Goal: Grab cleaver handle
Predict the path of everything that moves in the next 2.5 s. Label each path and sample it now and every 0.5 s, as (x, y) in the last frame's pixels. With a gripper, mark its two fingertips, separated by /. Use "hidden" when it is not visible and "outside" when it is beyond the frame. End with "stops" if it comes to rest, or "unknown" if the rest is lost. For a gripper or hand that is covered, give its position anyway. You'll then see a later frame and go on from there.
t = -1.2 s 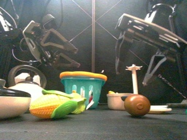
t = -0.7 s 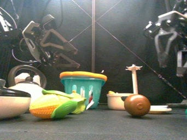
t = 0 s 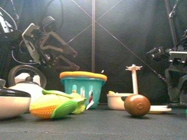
left gripper: (76, 54)/(79, 69) (77, 56)/(79, 70) (77, 58)/(79, 71) stops
right gripper: (174, 102)/(184, 103) (175, 99)/(185, 101) (177, 96)/(186, 99) (178, 98)/(186, 102) (178, 106)/(186, 108) (178, 110)/(186, 111)

